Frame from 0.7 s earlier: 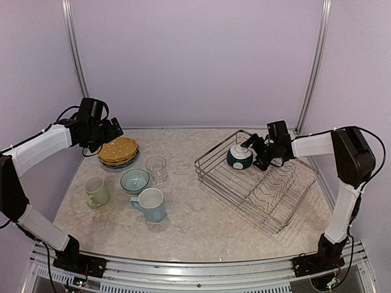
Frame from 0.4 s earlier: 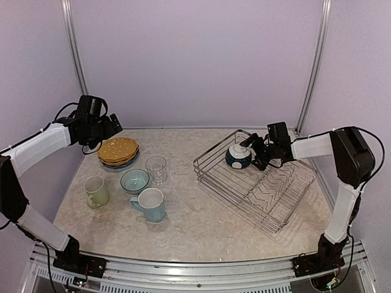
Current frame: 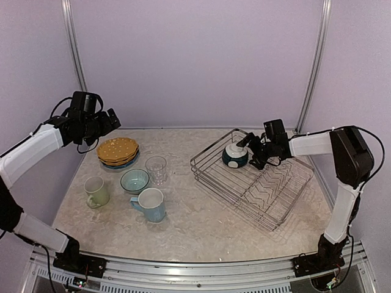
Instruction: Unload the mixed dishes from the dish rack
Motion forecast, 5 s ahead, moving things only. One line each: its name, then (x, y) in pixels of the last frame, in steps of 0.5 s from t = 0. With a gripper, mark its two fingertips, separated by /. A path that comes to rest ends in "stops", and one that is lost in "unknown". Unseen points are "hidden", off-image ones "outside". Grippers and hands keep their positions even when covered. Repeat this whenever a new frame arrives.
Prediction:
dark teal and white bowl: (235, 156) (235, 156) (235, 156) (233, 154) (232, 149) (230, 146) (233, 147) (234, 138) (205, 132) (194, 176) (195, 194)
robot's left gripper: (98, 134)/(118, 121) (96, 125)/(117, 113) (93, 123)/(115, 110) (90, 120)/(111, 107) (91, 120)/(113, 107) (92, 120)/(113, 107) (92, 121)/(113, 108) (90, 124)/(112, 111) (87, 124)/(109, 112) (84, 127)/(107, 115) (81, 128)/(104, 115)
robot's right gripper: (237, 145)/(249, 162) (235, 146)/(248, 164) (234, 148)/(245, 166) (233, 145)/(242, 163) (236, 140)/(242, 154) (233, 136)/(236, 148) (233, 137)/(234, 138) (230, 132)/(230, 133) (192, 133)/(193, 132) (182, 189)/(183, 188) (185, 207)/(185, 206)

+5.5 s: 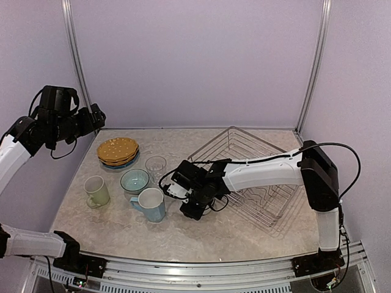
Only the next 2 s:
robot's left gripper: (81, 128)/(105, 116) (81, 128)/(104, 116) (79, 115)/(102, 103) (76, 107)/(100, 93) (64, 107)/(89, 93)
robot's right gripper: (186, 216)/(190, 208) (177, 193)/(195, 172) (227, 117)/(254, 111) (277, 100)/(305, 102) (295, 96)/(324, 100)

